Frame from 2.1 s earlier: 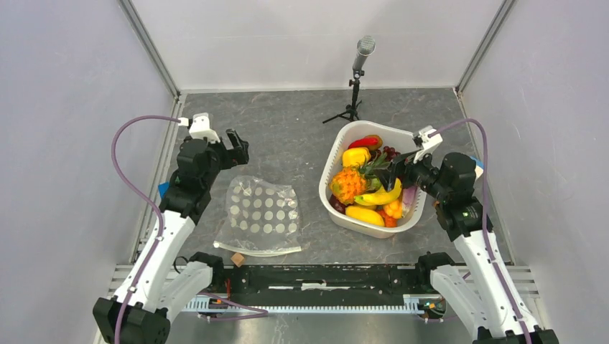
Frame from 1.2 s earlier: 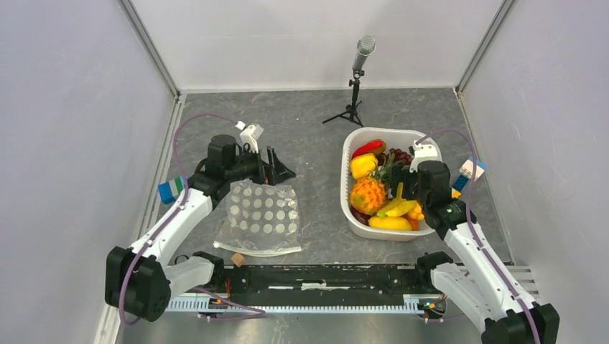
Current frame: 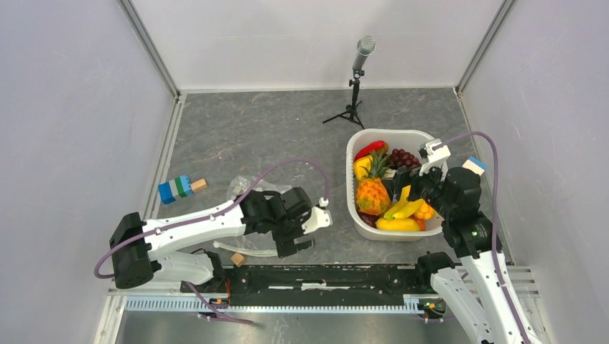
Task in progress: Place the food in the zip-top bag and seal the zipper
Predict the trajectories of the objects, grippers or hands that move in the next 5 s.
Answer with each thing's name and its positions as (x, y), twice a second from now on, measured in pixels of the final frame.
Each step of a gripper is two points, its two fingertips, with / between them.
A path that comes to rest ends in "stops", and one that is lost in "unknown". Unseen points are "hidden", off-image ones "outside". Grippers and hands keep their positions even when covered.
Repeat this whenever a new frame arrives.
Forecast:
clear dotted zip-top bag: (260, 217) (259, 212) (261, 207) (270, 201) (280, 196) (284, 193) (284, 193) (283, 191) (284, 189) (290, 183) (289, 181)
robot's left gripper: (287, 223)/(293, 251) (273, 228)/(274, 255) (276, 233)/(277, 235) (294, 222)/(294, 222) (303, 202)/(303, 202) (303, 197)/(303, 197) (300, 189)/(300, 189) (295, 187)/(295, 187) (282, 185)/(302, 190) (286, 195)/(306, 204) (278, 189)/(288, 193)
robot's right gripper: (382, 179)/(408, 168) (385, 180)/(411, 173) (385, 181)/(411, 175) (380, 179)/(405, 173) (368, 176)/(389, 167) (332, 195)/(348, 181) (303, 214)/(319, 199) (296, 203)/(304, 197) (300, 194)/(300, 194) (300, 186)/(300, 186) (300, 188)/(300, 188)

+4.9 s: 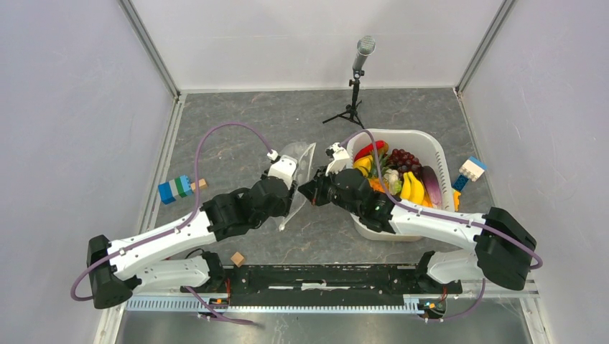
red chili pepper: (369, 149) (369, 149) (369, 149) hidden (369, 149) (368, 150) (360, 152) (351, 155) (332, 169) (305, 192) (289, 203)
robot's left gripper: (280, 191)/(291, 196) (272, 189)/(272, 189) (267, 187)/(267, 187) (273, 189)/(273, 189) (275, 191)/(275, 191) (278, 193)/(278, 193) (279, 193)/(279, 193) (281, 192)/(281, 192) (284, 194)/(284, 194) (291, 189)/(291, 189) (289, 187)/(289, 187)
robot's right gripper: (299, 187)/(299, 187) (306, 183)/(306, 183) (299, 182)/(310, 175) (335, 147)/(352, 140) (381, 142)/(397, 142) (370, 145)/(382, 145) (375, 139)/(378, 139) (375, 139)/(379, 137) (333, 174)/(335, 169) (308, 191)/(310, 186) (293, 193)/(302, 172)

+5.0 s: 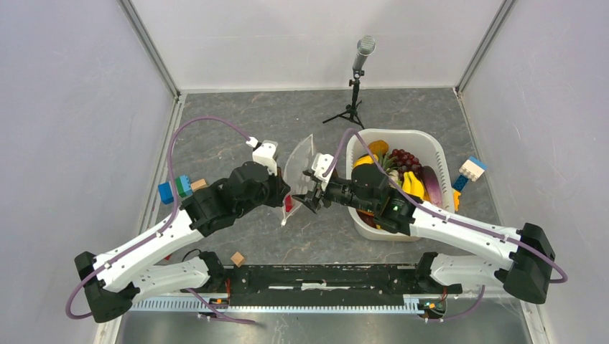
brown oval fruit: (379, 147) (379, 147) (379, 147) hidden (374, 140) (352, 143) (317, 165) (307, 179) (298, 192) (289, 201) (289, 201)
robot's right gripper: (293, 194)/(302, 172) (336, 147)/(357, 135) (373, 143)/(397, 140) (366, 148)/(386, 146) (368, 145)/(384, 143) (363, 136)/(378, 131) (313, 175)/(321, 159) (302, 184)/(312, 168) (299, 184)/(315, 160) (350, 149)/(368, 141) (386, 154)/(411, 151)

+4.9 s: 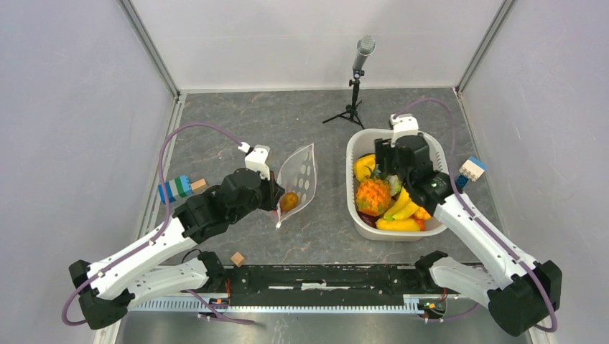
clear dotted zip-top bag: (291, 186) (291, 187) (292, 188) (294, 189) (296, 190) (298, 188) (296, 189) (291, 194) (285, 203) stops
red chili pepper: hidden hidden hidden hidden hidden hidden (272, 208) (270, 216) (271, 226) (271, 225) (267, 230)
brown oval fruit: (289, 201) (288, 201) (288, 202) (288, 202) (288, 202) (290, 200) (286, 203) (281, 211) (282, 220) (280, 219) (277, 222)
dark red grape bunch: hidden (404, 161) (405, 156) (402, 146) (385, 141) (357, 155) (331, 179) (320, 185) (317, 178) (319, 175) (319, 185)
robot's left gripper: (283, 190)/(283, 190) (283, 190)/(283, 190) (284, 191)/(284, 191) (285, 192)/(285, 192) (286, 192)/(286, 192) (293, 189)/(293, 189) (299, 186)/(299, 186) (306, 193)/(306, 193) (307, 202)/(307, 202) (305, 203)/(305, 203) (305, 207)/(305, 207)
robot's right gripper: (379, 156)/(404, 152) (400, 160)/(423, 158) (406, 155)/(408, 154) (412, 142)/(415, 141) (401, 134)/(404, 133) (369, 147)/(370, 146) (336, 177)/(338, 176) (320, 177)/(322, 176) (315, 165)/(317, 165) (318, 164)/(320, 163) (316, 170)/(318, 170)

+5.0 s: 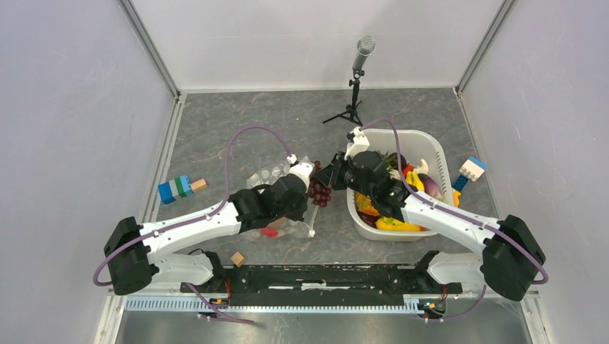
clear dotted zip-top bag: (284, 201) (292, 203) (301, 191) (278, 209) stops
red chili pepper: (266, 230) (273, 229) (280, 216) (254, 225) stops
brown oval fruit: (277, 222) (283, 222) (287, 209) (270, 218) (265, 221) stops
dark red grape bunch: (319, 185) (316, 189) (304, 190) (285, 207) (288, 208) stops
purple eggplant: (432, 189) (432, 189) (432, 189) hidden hidden hidden hidden hidden hidden (439, 159) (399, 144)
robot's left gripper: (305, 207)/(305, 207) (307, 201)/(307, 201) (292, 183)/(292, 183) (280, 183)/(280, 183) (287, 191)/(287, 191) (289, 194)/(289, 194) stops
robot's right gripper: (317, 172)/(319, 172) (314, 178)/(316, 178) (295, 174)/(308, 163) (316, 162)/(334, 144) (399, 161)/(422, 159) (426, 188)/(444, 187) (430, 193)/(446, 193) (430, 196)/(438, 196) (426, 197)/(439, 196) (435, 190)/(438, 190) (402, 164)/(404, 163)

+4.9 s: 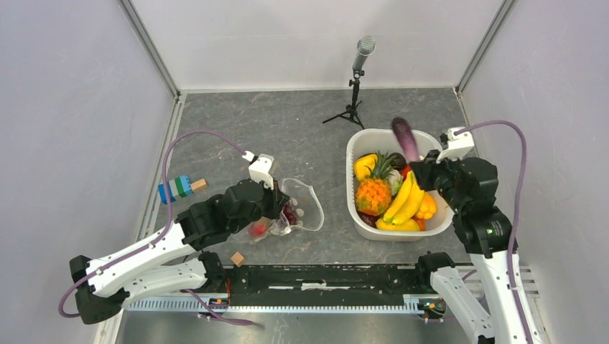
purple eggplant: (405, 140) (351, 177) (312, 216) (292, 216) (283, 219) stops
yellow banana bunch: (406, 200) (406, 200) (406, 200) (406, 200) (406, 200) (406, 200) (404, 201) (402, 203) (404, 183) (407, 168) (412, 180)
robot's right gripper: (413, 162)/(416, 162) (368, 190)/(370, 188) (335, 223)/(336, 221) (302, 218)/(303, 216) (289, 213)/(297, 204) (304, 204)/(316, 187) (390, 189)/(411, 190) (411, 185)/(436, 189) (418, 171)/(419, 171) (409, 145)/(415, 144) (408, 145)/(429, 143)

